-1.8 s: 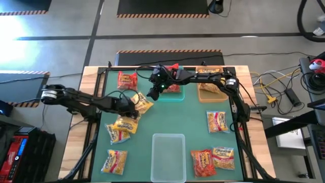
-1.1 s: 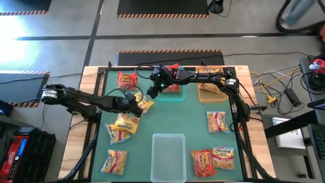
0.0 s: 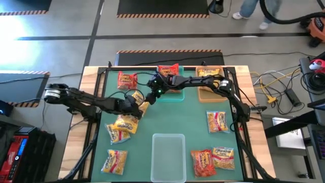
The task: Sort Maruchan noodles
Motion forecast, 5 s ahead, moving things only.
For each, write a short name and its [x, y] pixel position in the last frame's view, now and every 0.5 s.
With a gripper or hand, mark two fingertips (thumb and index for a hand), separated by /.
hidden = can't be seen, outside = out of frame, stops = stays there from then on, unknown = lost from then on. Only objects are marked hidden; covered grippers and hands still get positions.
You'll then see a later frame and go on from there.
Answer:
yellow Maruchan noodle packet: [138, 103] [133, 105] [133, 105] [133, 105] [133, 104] [133, 104] [133, 103] [134, 103] [135, 102] [139, 93] [157, 85]
hand on the left: outside outside outside outside outside outside outside outside [270, 33]/[265, 36] [260, 54]/[256, 58] outside
robot's left gripper: [134, 110]/[135, 110] [133, 110]/[134, 111] [134, 110]/[135, 110] [134, 110]/[135, 110] [134, 109]/[135, 110] [134, 109]/[135, 110] [134, 109]/[135, 110] [135, 109]/[136, 109] [132, 106]/[133, 106] [130, 103]/[131, 103] [130, 102]/[131, 102]
robot's right gripper: [145, 100]/[148, 96] [143, 98]/[146, 95] [141, 101]/[144, 98] [140, 100]/[142, 97] [139, 102]/[141, 98] [139, 102]/[142, 98] [139, 103]/[141, 100] [140, 102]/[141, 101] [140, 99]/[141, 99] [141, 94]/[142, 94] [162, 82]/[162, 81]

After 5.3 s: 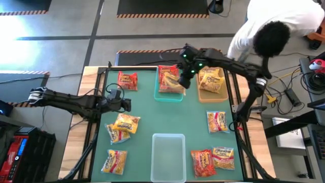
yellow Maruchan noodle packet: [173, 83] [192, 87] [203, 90] [210, 91] [210, 87] [209, 87] [210, 88] [212, 89] stops
robot's left gripper: [130, 100]/[131, 100] [133, 97]/[134, 97] [140, 99]/[140, 99] [143, 100]/[144, 101] [144, 100]/[145, 100] [144, 99]/[145, 100] [145, 101]/[146, 101] [145, 102]/[146, 102] [147, 108]/[148, 108] [148, 113]/[148, 113] [152, 111]/[152, 112]
robot's right gripper: [179, 82]/[179, 81] [197, 86]/[197, 85] [213, 88]/[213, 88] [215, 89]/[215, 88] [214, 84]/[214, 83] [213, 85]/[214, 84] [213, 85]/[215, 82] [215, 76]/[219, 73] [205, 94]/[208, 93] [203, 111]/[206, 110] [218, 121]/[221, 119]

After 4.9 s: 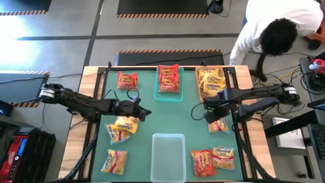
yellow and pink Maruchan noodle packet: [217, 122] [216, 122] [212, 122] [186, 123] [177, 123] [174, 121] [172, 119] [171, 116] stops
hand on the left: outside outside [255, 36]/[251, 40] [255, 54]/[252, 58] [254, 65]/[251, 70] [255, 70]/[253, 75] [257, 75]/[254, 79] [258, 80]/[255, 84] [257, 64]/[254, 68] [257, 48]/[253, 53] [256, 32]/[252, 37]
hand on the right: outside outside [266, 29]/[267, 35] [262, 40]/[263, 44] [259, 46]/[261, 50] [261, 51]/[262, 55] [263, 55]/[265, 60] [265, 60]/[267, 65] [266, 49]/[268, 54] [266, 39]/[268, 44] [267, 28]/[269, 33]
robot's left gripper: [151, 112]/[151, 112] [153, 111]/[154, 112] [153, 111]/[154, 112] [153, 112]/[154, 112] [158, 116]/[159, 116] [163, 119]/[164, 119] [166, 121]/[166, 122] [165, 118]/[166, 119] stops
robot's right gripper: [216, 120]/[219, 118] [221, 123]/[224, 121] [214, 123]/[217, 121] [188, 124]/[189, 122] [181, 122]/[182, 120] [181, 123]/[182, 121] [175, 120]/[177, 118] [175, 119]/[177, 117] [179, 119]/[180, 117] [179, 113]/[182, 109] [175, 111]/[179, 106]

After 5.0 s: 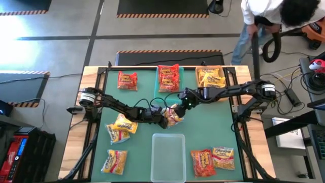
yellow and pink Maruchan noodle packet: [172, 116] [171, 116] [171, 116] [171, 115] [170, 115] [171, 119] [173, 134] [175, 136] [173, 137] [172, 139] [172, 140]
orange shop vacuum: [316, 27] [316, 27] [316, 27] [316, 27] [316, 27] [316, 27] [315, 26] [312, 25] [309, 23] [305, 22] [299, 22]
hand on the left: [256, 32]/[252, 37] [256, 32]/[252, 37] [256, 32]/[251, 37] [255, 30]/[250, 36] [252, 21]/[248, 25] [239, 19]/[235, 22] [224, 13]/[219, 15] [210, 4]/[206, 6] [198, 4]/[194, 5] [183, 6]/[178, 7] [154, 18]/[149, 20]
hand on the right: [267, 28]/[269, 33] [267, 27]/[269, 32] [267, 26]/[269, 31] [268, 24]/[270, 30] [273, 20]/[275, 25] [264, 22]/[267, 27] outside outside outside outside outside
robot's left gripper: [164, 119]/[164, 119] [164, 119]/[164, 119] [164, 119]/[164, 119] [163, 118]/[164, 118] [156, 113]/[157, 113] [151, 113]/[152, 113] [151, 113]/[152, 113] [152, 111]/[153, 111] [153, 108]/[154, 108] [153, 107]/[154, 108] [139, 125]/[140, 126]
robot's right gripper: [175, 111]/[179, 106] [174, 112]/[179, 109] [170, 116]/[174, 113] [171, 115]/[173, 114] [171, 115]/[172, 114] [172, 119]/[172, 118] [174, 133]/[174, 131] [175, 135]/[175, 133] [175, 136]/[174, 135] [174, 137]/[173, 132] [173, 130]/[173, 125]

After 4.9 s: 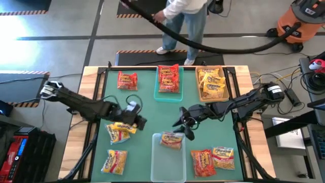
yellow Maruchan noodle packet: [126, 123] [126, 123] [130, 121] [136, 119] [143, 117] [144, 117] [144, 117] [147, 116] [147, 115] [148, 114] [150, 113]
orange shop vacuum: [301, 21] [291, 23] [284, 27] [278, 29] stops
hand on the left: [158, 18]/[153, 20] [139, 17]/[133, 20] [151, 24]/[145, 26] [157, 32]/[151, 34] [157, 40]/[153, 43] [165, 43]/[161, 46] [172, 43]/[168, 46] [167, 34]/[163, 38] [168, 36]/[164, 39] [167, 33]/[162, 36] [166, 30]/[161, 33]
robot's left gripper: [146, 120]/[146, 121] [123, 125]/[125, 125] [123, 123]/[124, 123] [132, 118]/[134, 119] [139, 117]/[140, 119] [141, 112]/[142, 112] [143, 118]/[144, 118] [146, 117]/[146, 118] [147, 114]/[148, 114] [146, 117]/[147, 117] [146, 113]/[146, 115]
robot's right gripper: [173, 131]/[172, 127] [173, 124]/[172, 120] [172, 123]/[171, 119] [170, 122]/[170, 118] [173, 124]/[173, 119] [171, 104]/[173, 101] [172, 100]/[173, 97] stops

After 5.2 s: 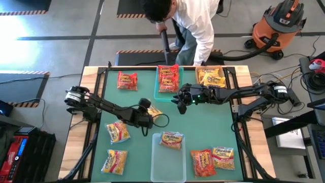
yellow Maruchan noodle packet: [150, 113] [151, 112] [149, 114] [148, 115] [149, 117] [151, 115] [153, 113] [153, 113] [153, 113] [156, 116] [168, 109]
hand on the left: [166, 29]/[160, 33] [160, 27]/[155, 30] [160, 34]/[155, 37] [159, 38]/[154, 41] [156, 32]/[151, 35] [155, 29]/[150, 33] [154, 27]/[149, 30] [151, 32]/[146, 34] [156, 27]/[151, 30] [167, 25]/[162, 28] [172, 26]/[167, 29]
robot's left gripper: [146, 109]/[145, 110] [148, 114]/[148, 115] [145, 113]/[146, 114] [145, 121]/[146, 122] [150, 120]/[151, 120] [151, 117]/[152, 118] [151, 117]/[152, 117] [152, 116]/[153, 117] [150, 117]/[151, 117] [144, 119]/[146, 120] [142, 119]/[143, 119]
robot's right gripper: [172, 100]/[173, 97] [172, 100]/[173, 97] [170, 103]/[172, 101] [167, 112]/[169, 111] [158, 115]/[160, 113] [155, 117]/[158, 113] [156, 115]/[159, 111] [155, 115]/[157, 111] [156, 114]/[158, 111] [159, 117]/[160, 115] [170, 110]/[171, 108]

